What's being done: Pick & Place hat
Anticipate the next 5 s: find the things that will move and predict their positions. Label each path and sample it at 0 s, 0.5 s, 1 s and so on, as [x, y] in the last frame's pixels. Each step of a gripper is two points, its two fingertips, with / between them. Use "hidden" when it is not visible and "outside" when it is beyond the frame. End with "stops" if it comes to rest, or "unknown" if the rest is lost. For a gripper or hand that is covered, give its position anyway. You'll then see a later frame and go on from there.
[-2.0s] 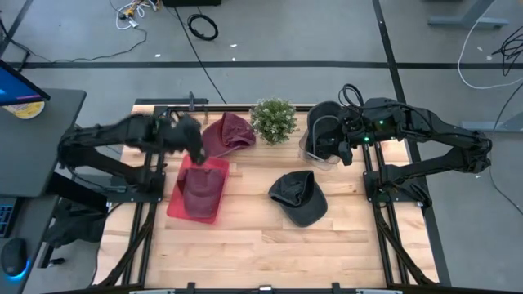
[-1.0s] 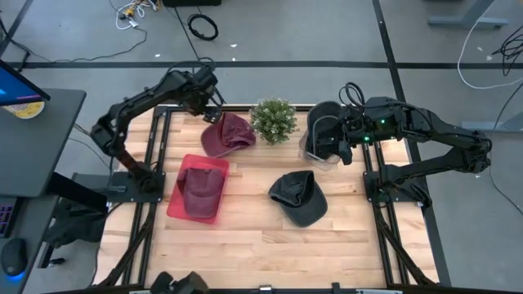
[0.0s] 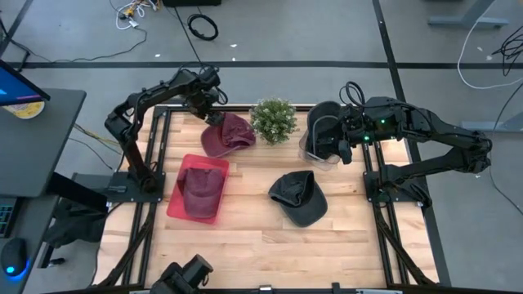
maroon baseball cap: [228, 135] [228, 135] [228, 135] [228, 135] [228, 135] [229, 133] [229, 124] [222, 105] [217, 93] [224, 90] [228, 98]
robot's left gripper: [205, 121]/[214, 126] [198, 134]/[206, 137] [197, 141]/[206, 142] [201, 139]/[210, 140] [204, 138]/[212, 139] [206, 140]/[211, 141] [206, 135]/[206, 135] [197, 113]/[197, 113] [187, 98]/[188, 99] [201, 94]/[202, 95] [204, 100]/[204, 100]
robot's right gripper: [315, 147]/[318, 135] [315, 145]/[318, 134] [315, 144]/[318, 133] [314, 144]/[318, 133] [314, 144]/[318, 133] [314, 143]/[318, 133] [314, 143]/[318, 133] [315, 144]/[317, 132] [314, 143]/[317, 132] [314, 142]/[316, 131] [313, 135]/[317, 125]

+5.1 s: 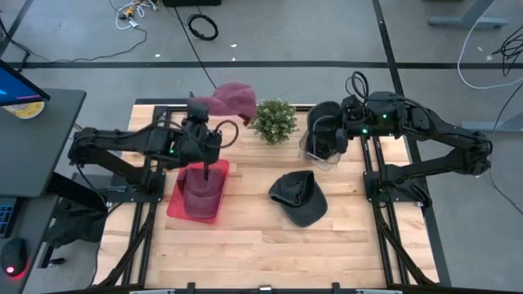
maroon baseball cap: [229, 100] [236, 99] [240, 100] [242, 104] [245, 103] [252, 99] [283, 87] [292, 92] [294, 96] [291, 96] [288, 98]
robot's left gripper: [206, 103]/[206, 103] [211, 104]/[211, 104] [211, 107]/[211, 108] [213, 110]/[213, 111] [215, 112]/[215, 112] [216, 112]/[218, 116] [216, 112]/[228, 127] [245, 115]/[253, 134] [261, 107]/[268, 126] [261, 101]/[266, 111] [262, 104]/[262, 105]
robot's right gripper: [313, 133]/[318, 124] [295, 114]/[298, 114] [279, 90]/[280, 103] [260, 82]/[258, 101] [263, 77]/[261, 83] [267, 74]/[267, 74] [284, 65]/[284, 65] [298, 67]/[298, 67] [299, 73]/[299, 73] stops

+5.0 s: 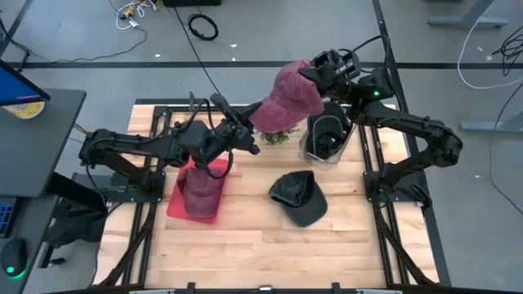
maroon baseball cap: [288, 98] [283, 95] [269, 93] [267, 108] [271, 139] [254, 152] [234, 170] [218, 217] [187, 237] [186, 225] [200, 190]
robot's left gripper: [262, 104]/[262, 105] [254, 102]/[254, 103] [239, 103]/[240, 103] [237, 112]/[237, 112] [251, 136]/[251, 137] [216, 127]/[217, 127] [213, 159]/[213, 160] [196, 200]/[196, 201] [168, 226]/[168, 226] [167, 201]/[167, 202] [182, 165]/[182, 166]
robot's right gripper: [299, 71]/[297, 72] [307, 64]/[287, 77] [312, 68]/[291, 81] [321, 83]/[307, 91] [333, 107]/[320, 114] [331, 114]/[320, 120] [331, 113]/[319, 119] [330, 113]/[319, 120] [328, 113]/[318, 121] [327, 111]/[318, 119] [325, 110]/[317, 119]

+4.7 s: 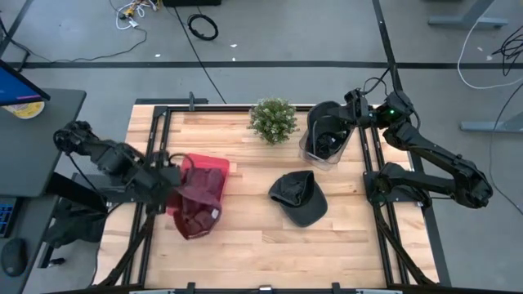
maroon baseball cap: [195, 211] [203, 176] [203, 176] [202, 179] [202, 183] [203, 187] stops
robot's left gripper: [174, 188]/[174, 189] [183, 156]/[183, 157] [190, 157]/[190, 157] [191, 167]/[191, 167] [194, 179]/[194, 181] [198, 187]/[197, 198] [195, 196]/[191, 215] [199, 196]/[195, 216] [232, 161]/[238, 181] [248, 134]/[259, 151] [252, 135]/[261, 154]
robot's right gripper: [326, 112]/[317, 120] [325, 110]/[317, 118] [325, 108]/[317, 116] [323, 109]/[316, 118] [323, 110]/[316, 118] [322, 111]/[316, 119] [322, 113]/[316, 120] [322, 116]/[316, 123] [330, 147]/[325, 150] [339, 174]/[347, 174] [335, 192]/[346, 193]

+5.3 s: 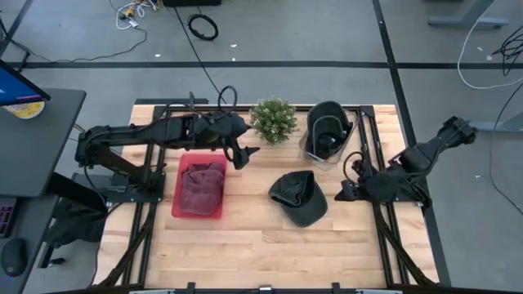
dark grey baseball cap: [299, 198] [299, 198] [299, 198] [299, 198] [299, 198] [299, 198] [298, 200] [300, 191] [294, 174] [286, 159] [280, 152]
robot's left gripper: [251, 129]/[260, 149] [252, 123]/[258, 144] [252, 126]/[259, 146] [257, 128]/[264, 148] [258, 129]/[265, 149] [258, 129]/[266, 148] [258, 128]/[266, 148] [259, 127]/[266, 148] [263, 140]/[266, 160] [266, 135]/[269, 154] [270, 139]/[270, 150]
robot's right gripper: [335, 200]/[349, 199] [332, 211]/[352, 205] [330, 209]/[349, 204] [325, 214]/[342, 207] [315, 216]/[329, 210] [312, 217]/[322, 213] [318, 218]/[319, 217] [332, 203]/[333, 203] [333, 170]/[333, 169] [323, 158]/[323, 157] [317, 150]/[317, 149]

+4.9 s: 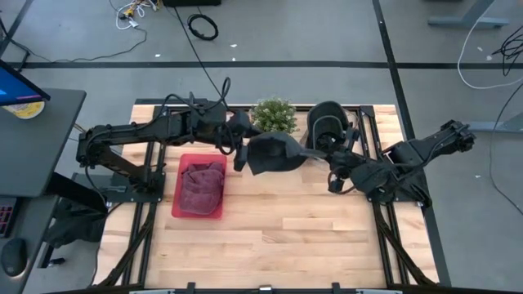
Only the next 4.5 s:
dark grey baseball cap: [279, 153] [284, 150] [283, 153] [266, 143] [254, 130] [252, 128] [254, 127] [259, 121] [269, 111] [290, 105]
robot's left gripper: [269, 139]/[270, 154] [272, 139]/[272, 139] [276, 137]/[276, 137] [264, 116]/[264, 116] [250, 93]/[251, 94] [248, 91]/[248, 91] [251, 93]/[251, 93] [252, 88]/[252, 91] [252, 75]/[260, 98] [248, 66]/[264, 90]
robot's right gripper: [318, 151]/[318, 150] [315, 150]/[316, 145] [329, 146]/[336, 133] [347, 135]/[351, 122] [321, 132]/[329, 115] [300, 141]/[312, 124] [294, 132]/[302, 122] [299, 122]/[299, 121] [307, 117]/[308, 117] [329, 109]/[329, 109]

